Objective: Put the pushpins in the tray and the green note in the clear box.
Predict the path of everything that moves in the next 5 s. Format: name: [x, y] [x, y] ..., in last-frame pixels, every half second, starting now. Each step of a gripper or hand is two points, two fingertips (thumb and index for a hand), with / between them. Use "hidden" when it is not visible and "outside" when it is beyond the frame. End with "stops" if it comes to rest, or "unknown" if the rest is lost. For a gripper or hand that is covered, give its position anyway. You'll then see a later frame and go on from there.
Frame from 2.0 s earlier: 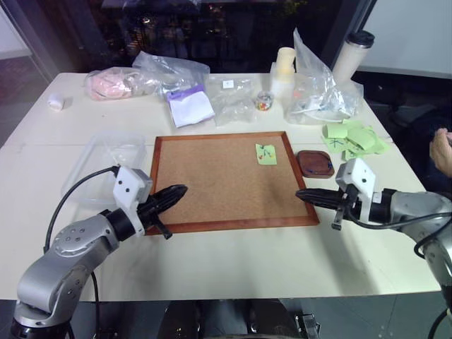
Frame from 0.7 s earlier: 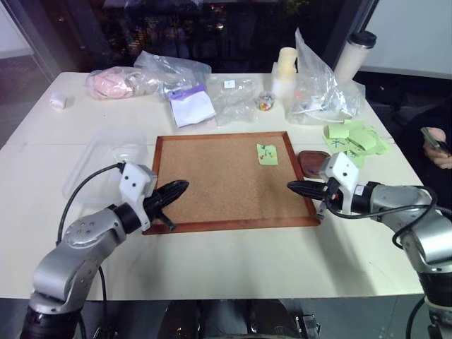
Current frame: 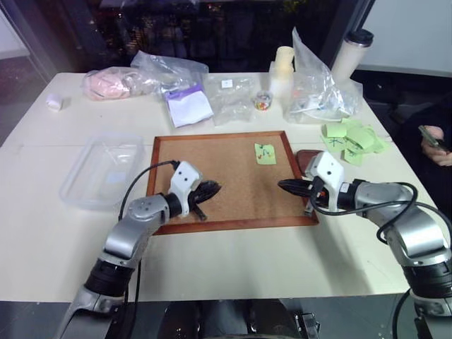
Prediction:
green pushpin: [263, 147] [263, 147] [263, 148] hidden hidden hidden [257, 149] [259, 148] [277, 146] [322, 158] [309, 161]
smartphone: [433, 138] [429, 140] [429, 140] [429, 148] [428, 144] stops
right gripper: [278, 184]/[279, 182] [275, 178]/[276, 176] [261, 150]/[263, 146] [251, 150]/[261, 143] [252, 148]/[260, 141] [252, 148]/[259, 143] [254, 150]/[257, 146] [256, 149]/[259, 146] [276, 147]/[278, 145] [320, 159]/[322, 156] [304, 159]/[310, 155]
hand on the left: [426, 127]/[422, 143] [420, 126]/[420, 145] [420, 125]/[420, 144] [417, 134]/[422, 159] [417, 130]/[421, 155] [416, 128]/[417, 149] [412, 128]/[401, 134] [419, 130]/[409, 136] [421, 131]/[412, 139] stops
hand on the right: [448, 154]/[429, 153] [443, 155]/[427, 154] [436, 156]/[424, 159] [436, 164]/[429, 161] [435, 161]/[426, 157] [434, 159]/[425, 155] [431, 158]/[425, 155] [433, 162]/[425, 157] [434, 164]/[426, 159] [438, 161]/[429, 156] [440, 161]/[431, 157]

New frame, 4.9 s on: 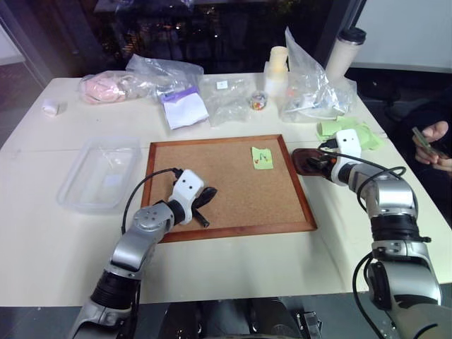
yellow pushpin: [266, 158] [266, 158] [266, 158] [265, 158] [265, 158] [267, 156] [285, 147] [307, 163] hidden hidden [308, 162]
right gripper: [307, 162]/[309, 159] [294, 148]/[311, 137] [276, 156]/[288, 145] [264, 162]/[274, 152] [260, 164]/[268, 157] [266, 158]/[269, 155] [283, 147]/[287, 144] [302, 165]/[315, 155] [297, 157]/[314, 148] [262, 159]/[280, 150] [251, 166]/[264, 158]
hand on the left: [422, 132]/[415, 141] [422, 131]/[413, 139] [422, 130]/[415, 140] [424, 129]/[417, 139] [425, 129]/[417, 139] [425, 129]/[418, 139] [427, 130]/[418, 139] [427, 131]/[417, 139] [427, 131]/[417, 139] [422, 128]/[411, 134] [419, 126]/[408, 133]

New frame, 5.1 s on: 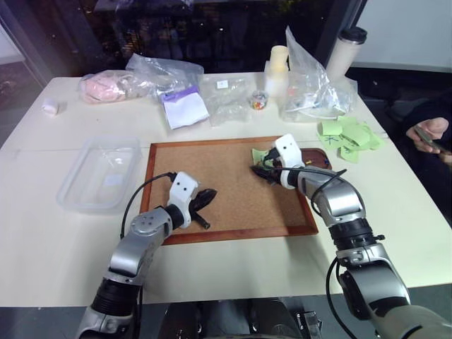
green note: [263, 160] [262, 159] [263, 159] [263, 162] [257, 164] [251, 168] [251, 173] [244, 187] [226, 183] [208, 179] [191, 172]
red pushpin: [257, 163] [257, 164] [257, 164] [258, 167] [254, 171] [249, 176] [249, 178] [266, 161] hidden hidden [305, 158]
smartphone: [431, 141] [431, 142] [432, 143] [436, 145] [443, 140] [449, 136] hidden hidden hidden hidden [449, 136]
left gripper: [215, 189]/[217, 191] [215, 190]/[217, 192] [216, 189]/[218, 192] [218, 184]/[227, 190] [237, 171]/[242, 174] [251, 160]/[253, 162] [246, 163]/[247, 166] [240, 172]/[242, 175] [223, 168]/[225, 171] [206, 164]/[208, 166] [190, 156]/[191, 159]
right gripper: [250, 167]/[263, 160] [254, 165]/[258, 162] [255, 165]/[257, 162] [256, 168]/[258, 166] [252, 172]/[253, 170] [246, 177]/[248, 174] [247, 179]/[249, 177] [263, 162]/[265, 159] [274, 160]/[281, 155] [285, 157]/[297, 151] [282, 157]/[305, 141]
hand on the right: [444, 157]/[438, 153] [443, 159]/[436, 154] [442, 161]/[435, 155] [444, 162]/[436, 156] [447, 152]/[442, 152] [451, 144]/[448, 150] outside outside outside outside [448, 144]/[443, 153]

